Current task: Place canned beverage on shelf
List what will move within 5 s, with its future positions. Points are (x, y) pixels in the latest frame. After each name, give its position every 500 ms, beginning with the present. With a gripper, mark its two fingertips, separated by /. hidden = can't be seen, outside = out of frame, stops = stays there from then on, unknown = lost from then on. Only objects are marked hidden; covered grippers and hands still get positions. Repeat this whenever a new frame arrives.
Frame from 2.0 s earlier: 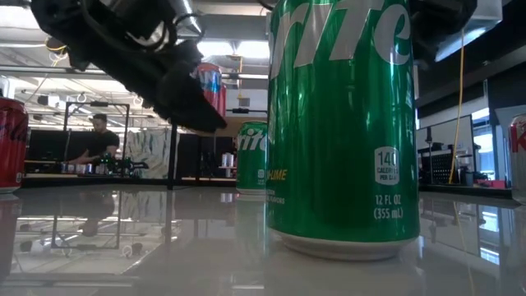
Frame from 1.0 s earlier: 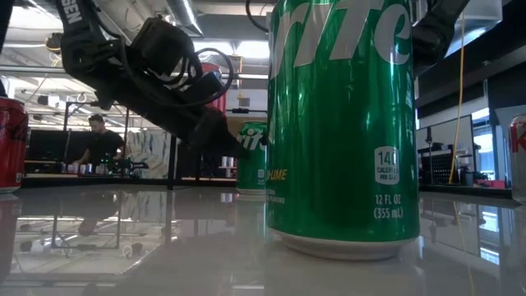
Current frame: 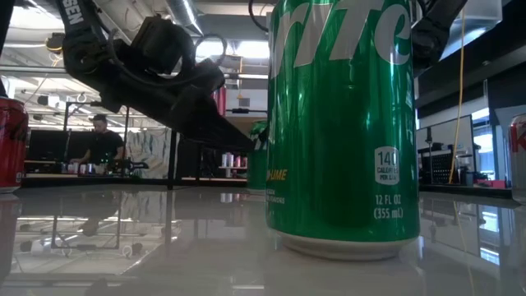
green Sprite can: (265, 158) (254, 157) (252, 156) (263, 155) (266, 155) (264, 155) (262, 154) stops
robot's left gripper: (252, 150)/(252, 145) (247, 147)/(239, 140) (223, 141)/(228, 142) (243, 151)/(235, 146) (244, 150)/(234, 143) (243, 151)/(234, 145) (244, 148)/(226, 137) (228, 121)/(205, 97) (232, 119)/(218, 102) (256, 90)/(251, 68) (279, 103)/(270, 82)
robot's right gripper: (260, 132)/(276, 132) (257, 131)/(267, 134) (257, 131)/(265, 134) (258, 134)/(267, 135) (260, 132)/(268, 134) (253, 123)/(261, 127) (256, 120)/(254, 124) (269, 100)/(251, 112) (266, 99)/(249, 110) (339, 46)/(309, 72) (400, 53)/(347, 83)

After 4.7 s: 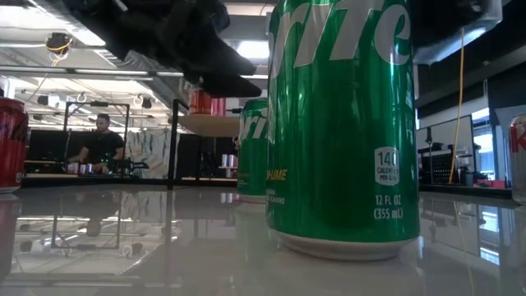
green Sprite can: (265, 150) (265, 150) (265, 150) (278, 125) (278, 68) (262, 53) (258, 65) (264, 72) (269, 71) (259, 93) (242, 127)
robot's left gripper: (263, 93)/(256, 72) (280, 119)/(270, 101) (279, 128)/(272, 114) (285, 117)/(290, 107) (291, 43)/(297, 26) (259, 39)/(270, 29) (255, 53)/(269, 43) (267, 54)/(280, 42) (273, 55)/(284, 42) (267, 75)/(278, 61) (244, 126)/(253, 112)
robot's right gripper: (376, 41)/(333, 72) (406, 58)/(351, 87) (397, 61)/(347, 88) (397, 61)/(347, 88) (398, 63)/(348, 90) (396, 59)/(347, 87) (396, 60)/(347, 87) (392, 56)/(344, 84) (360, 73)/(336, 93) (367, 74)/(339, 98) (365, 72)/(338, 96)

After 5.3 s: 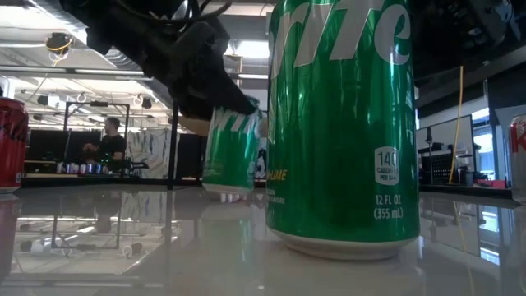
green Sprite can: (232, 148) (232, 151) (234, 150) (235, 148) (235, 148) (235, 148) (235, 148) (235, 148) (245, 112) (261, 51) (252, 52)
robot's left gripper: (243, 124)/(251, 111) (243, 125)/(252, 110) (246, 126)/(249, 106) (253, 114)/(250, 90) (252, 77)/(251, 53) (247, 97)/(243, 74) (239, 119)/(231, 102) (242, 128)/(234, 116) (241, 121)/(234, 113) (262, 39)/(260, 26) (250, 35)/(253, 28)
robot's right gripper: (365, 72)/(338, 96) (365, 72)/(338, 96) (365, 72)/(338, 96) (365, 72)/(338, 96) (363, 73)/(337, 96) (370, 83)/(343, 105) (369, 81)/(342, 104) (366, 83)/(341, 104) (366, 83)/(341, 104) (368, 87)/(341, 104) (348, 102)/(331, 116)

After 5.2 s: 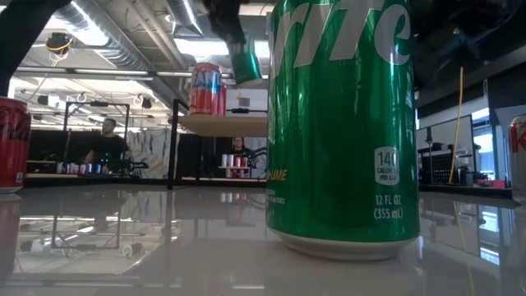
green Sprite can: (244, 60) (244, 75) (243, 91) (242, 98) stops
robot's left gripper: (242, 50)/(245, 43) (249, 83)/(250, 78) (243, 89)/(244, 85) (244, 88)/(245, 85) (244, 87)/(246, 86) (248, 85)/(249, 86) (252, 81)/(253, 82) (250, 70)/(250, 77) (240, 74)/(240, 86) (238, 78)/(238, 91) (237, 79)/(237, 93)

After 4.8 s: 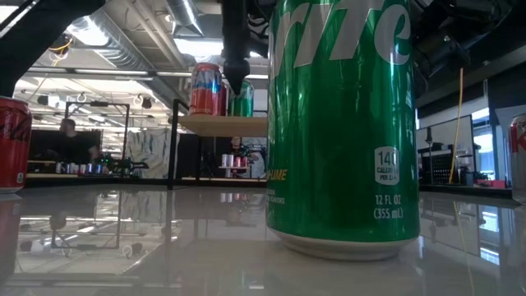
green Sprite can: (342, 117) (342, 117) (342, 117) (342, 117) (342, 117) (342, 117) (342, 117) (342, 117) (342, 117) (348, 115) (349, 73)
robot's left gripper: (237, 79)/(238, 93) (244, 72)/(244, 85) (263, 46)/(266, 48) (257, 29)/(256, 17) outside outside outside (336, 12)/outside (339, 47)/outside (322, 100)/(365, 32) (333, 83)/(377, 9)
robot's right gripper: (337, 114)/(325, 122) (337, 114)/(325, 122) (331, 107)/(322, 118) (348, 87)/(330, 111) (431, 11)/(375, 69) outside/(404, 44) outside/(419, 57) outside/(420, 70) outside/(420, 67) stops

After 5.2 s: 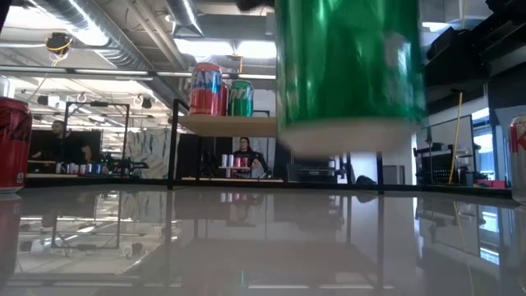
green Sprite can: (348, 37) (294, 4) (265, 42) (242, 75) (240, 88) stops
robot's left gripper: (332, 25)/outside outside (255, 34)/(273, 20) (235, 73)/(255, 67) (232, 86)/(252, 80) (233, 87)/(253, 82) (235, 90)/(256, 85) (235, 90)/(255, 85) (235, 90)/(257, 85) (238, 58)/(259, 49) (221, 20)/(238, 10)
robot's right gripper: outside/(419, 68) (441, 32)/(386, 82) (350, 99)/(338, 115) (323, 119)/(326, 125) stops

